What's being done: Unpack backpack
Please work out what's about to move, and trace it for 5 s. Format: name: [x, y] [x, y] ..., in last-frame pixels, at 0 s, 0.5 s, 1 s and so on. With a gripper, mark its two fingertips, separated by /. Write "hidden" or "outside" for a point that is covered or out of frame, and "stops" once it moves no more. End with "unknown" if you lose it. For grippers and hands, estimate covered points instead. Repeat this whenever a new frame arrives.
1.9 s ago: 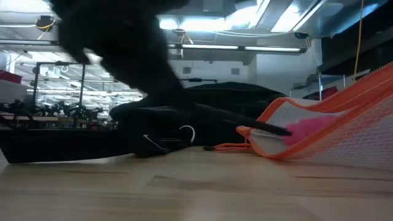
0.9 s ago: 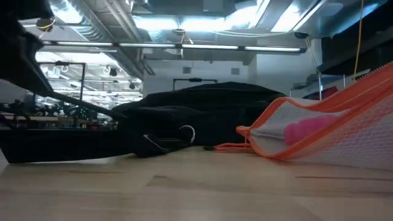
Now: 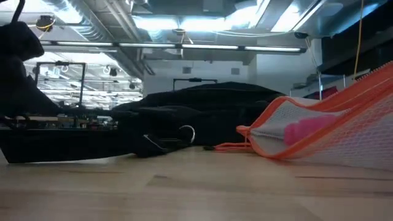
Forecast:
black robot gripper: [58, 114]/[61, 110] [49, 134]/[53, 131] [48, 144]/[53, 140] [48, 145]/[57, 140] [57, 126]/[65, 120] [142, 119]/[145, 114] [273, 129]/[270, 124] [299, 129]/[295, 124] [301, 121]/[296, 117] [317, 109]/[311, 105] [342, 103]/[335, 100]

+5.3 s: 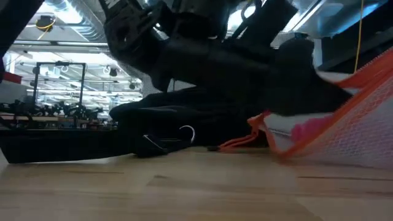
mesh pouch with orange zipper: [340, 117] [341, 107] [341, 107] [341, 110] [343, 110] [344, 108] [345, 109] [345, 111] [346, 113] [348, 114] [350, 116]
pink ridged plastic item: [335, 129] [345, 128] [348, 129] [352, 131] [355, 131] [355, 131] [357, 131] [357, 131] [357, 132] [363, 132] [368, 133]
black robot gripper: [351, 98]/[343, 95] [388, 67]/[382, 66] [392, 56]/[392, 56] [392, 69]/[392, 66] [392, 63]/[392, 61] [392, 46]/[391, 55] outside outside outside outside outside

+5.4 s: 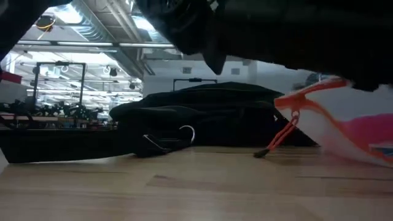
mesh pouch with orange zipper: [352, 117] [352, 125] [351, 132] [351, 131] [352, 133] [352, 133] [352, 132] [353, 131] [352, 128] [352, 124] [351, 121]
white and pink power adapter: hidden hidden hidden hidden hidden hidden hidden hidden hidden [333, 147] [257, 147]
black robot gripper: outside outside outside outside outside outside outside outside [392, 140]/[392, 135] [357, 132]/[353, 130] [260, 131]/[253, 130]

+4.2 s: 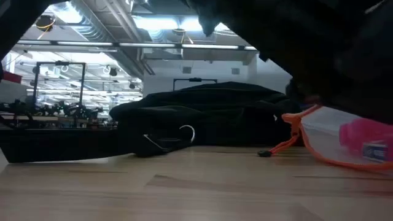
white and pink power adapter: hidden [333, 147] [257, 146] [254, 146] [251, 147] stops
black robot gripper: [392, 140]/[392, 135] [333, 127]/[326, 126] [259, 131]/[253, 130] [258, 131]/[252, 129] [256, 123]/[250, 121] [255, 99]/[250, 97] [253, 94]/[249, 90] [233, 82]/[236, 76] [233, 79]/[238, 66] [251, 108]/[254, 89] [244, 125]/[247, 103]

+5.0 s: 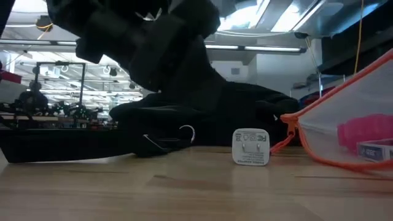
white and pink power adapter: [251, 147] [251, 147] [249, 147] [245, 144] [245, 141] [246, 141] [247, 138] [241, 122] [214, 110] [118, 112] [99, 118]
black robot gripper: [244, 125]/[247, 103] [241, 125]/[242, 105] [248, 131]/[246, 112] [260, 143]/[252, 124] [256, 149]/[245, 133] [256, 147]/[246, 135] [256, 140]/[246, 133] [249, 122]/[240, 115] [218, 108]/[214, 102] [113, 116]/[125, 106] [97, 120]/[106, 110]

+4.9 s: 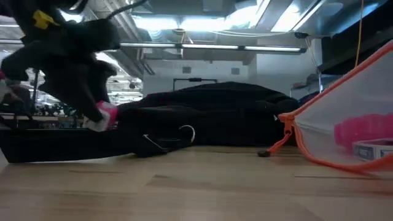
mesh pouch with orange zipper: [350, 117] [350, 117] [350, 117] [350, 117] [350, 117] [350, 117] [350, 117] [347, 114] [342, 109] [337, 104] [340, 101]
pink ridged plastic item: [369, 133] [369, 133] [369, 133] [369, 133] [369, 133] [369, 133] [369, 133] [364, 133] [356, 132] [349, 131] hidden
white and pink power adapter: [101, 117] [92, 123] [84, 128] [84, 127] [85, 128] [84, 133] [83, 136] stops
black robot gripper: [99, 119]/[108, 109] [91, 122]/[100, 114] [84, 125]/[92, 119] [84, 122]/[91, 117] [87, 121]/[94, 116] [91, 123]/[98, 121] [88, 111]/[107, 113] [149, 93]/[163, 97] [254, 79]/[248, 84] [360, 64]/[333, 70] [354, 106]/[333, 86]

